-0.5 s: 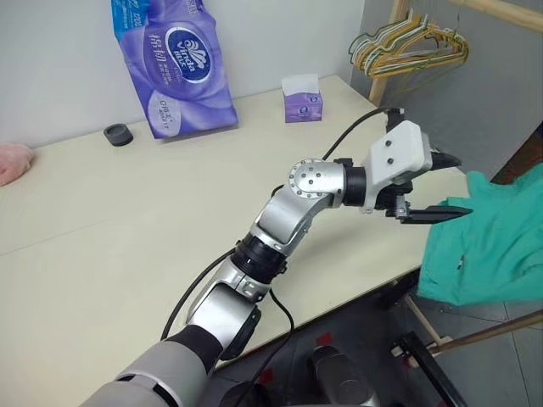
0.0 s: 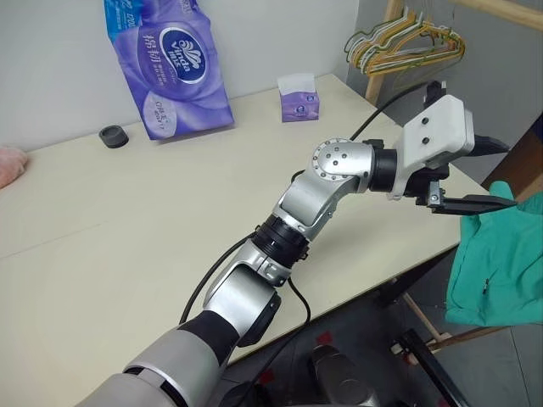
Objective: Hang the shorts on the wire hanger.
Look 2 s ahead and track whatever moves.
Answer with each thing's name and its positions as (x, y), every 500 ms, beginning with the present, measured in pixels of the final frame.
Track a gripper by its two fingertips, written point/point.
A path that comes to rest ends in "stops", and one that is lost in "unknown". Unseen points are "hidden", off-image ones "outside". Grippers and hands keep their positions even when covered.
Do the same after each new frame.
green shorts: (507, 259) (519, 279) (526, 321) (508, 277) (534, 365)
left gripper: (510, 148)/(518, 203) (509, 155)/(513, 209) (507, 159)/(511, 213) (352, 153)/(367, 185) (167, 192)/(210, 191)
right gripper: outside outside outside (457, 153)/(501, 134) (341, 187)/(375, 173)

